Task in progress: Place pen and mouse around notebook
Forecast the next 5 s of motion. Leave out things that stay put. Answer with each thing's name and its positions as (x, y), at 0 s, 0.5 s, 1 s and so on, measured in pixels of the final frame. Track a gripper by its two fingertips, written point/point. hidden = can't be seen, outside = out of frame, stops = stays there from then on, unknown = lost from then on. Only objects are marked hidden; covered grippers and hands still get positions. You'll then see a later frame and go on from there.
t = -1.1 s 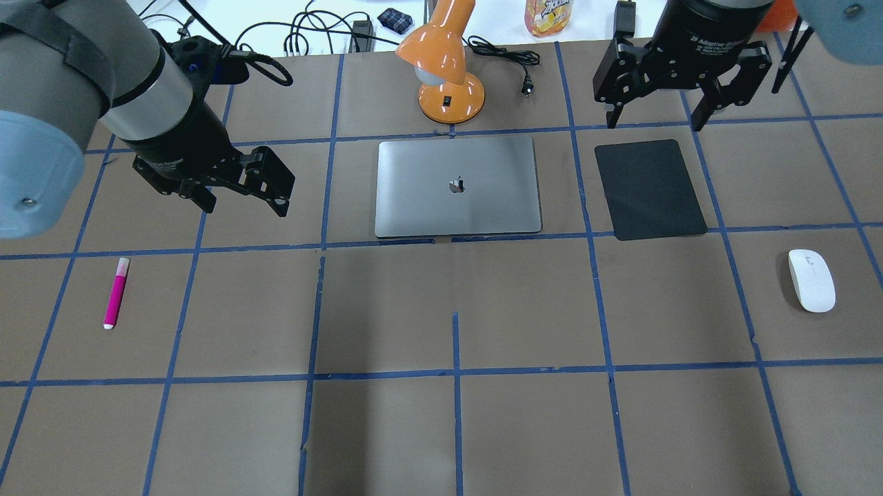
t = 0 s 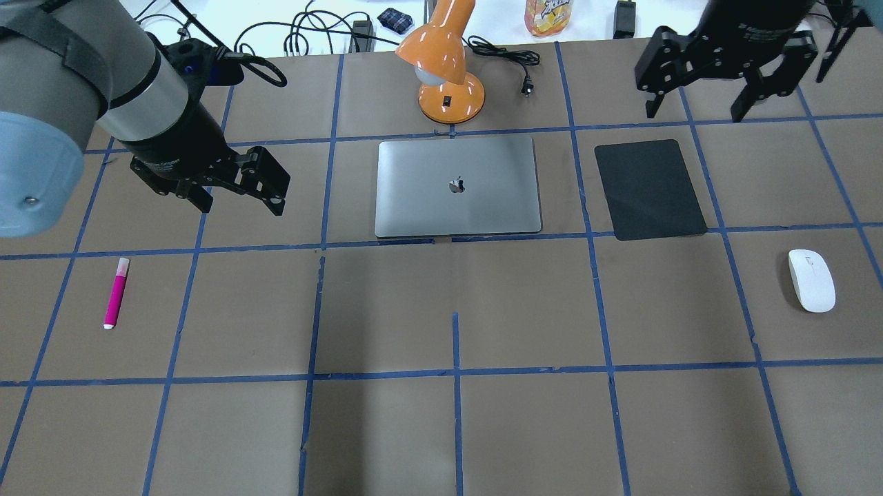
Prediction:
white computer mouse: (811, 280) (811, 280) (811, 280) (811, 280) (811, 280) (811, 280) (814, 277) (763, 234) (705, 185) (655, 167) (649, 174)
robot's left gripper: (214, 207)/(280, 210) (187, 207)/(251, 207) (108, 237)/(167, 230) (63, 270)/(115, 264) (59, 288)/(108, 280) (77, 284)/(123, 276) (95, 276)/(140, 270) (110, 278)/(138, 275) (113, 277)/(131, 276) (116, 281)/(131, 280) (114, 286)/(122, 285)
robot's right gripper: (653, 113)/(731, 117) (784, 114)/(862, 117) (821, 171)/outside (806, 248)/(865, 248) (790, 279)/(843, 277) (790, 284)/(842, 282) (796, 283)/(832, 282) (773, 237)/(808, 234) (698, 181)/(732, 177) (638, 171)/(669, 171) (632, 179)/(663, 179)

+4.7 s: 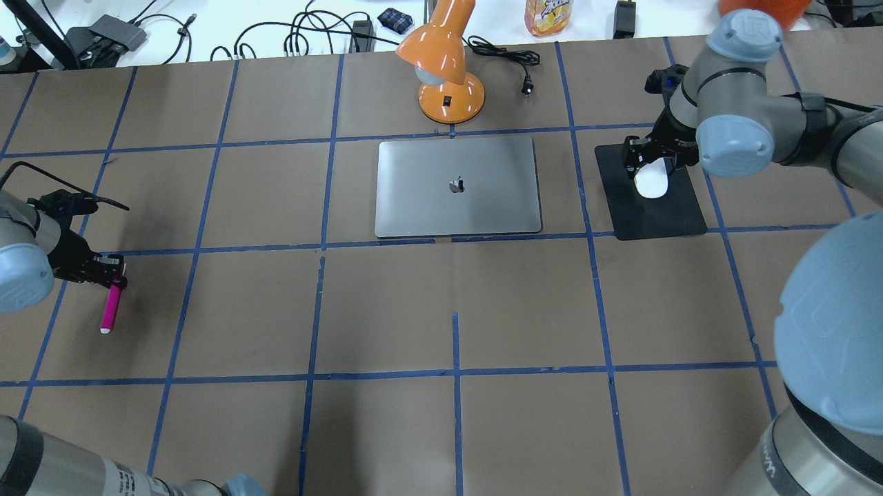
pink pen: (113, 296) (117, 293) (155, 266) (222, 251) (302, 248) (371, 255) (423, 265) (445, 269) (452, 274) stops
robot's left gripper: (116, 284)/(124, 283) (111, 284)/(120, 283) (147, 258)/(156, 255) (211, 248)/(218, 243) (295, 246)/(300, 239) (363, 261)/(367, 253) (408, 270)/(410, 262) (428, 273)/(430, 265) (436, 275)/(440, 256) (393, 256)/(420, 217) (316, 221)/(357, 189)
robot's right gripper: (632, 174)/(663, 174) (634, 182)/(664, 181) (632, 182)/(674, 181) (640, 163)/(691, 163) (616, 128)/(680, 132) (588, 112)/(664, 115) (586, 116)/(662, 119) stops

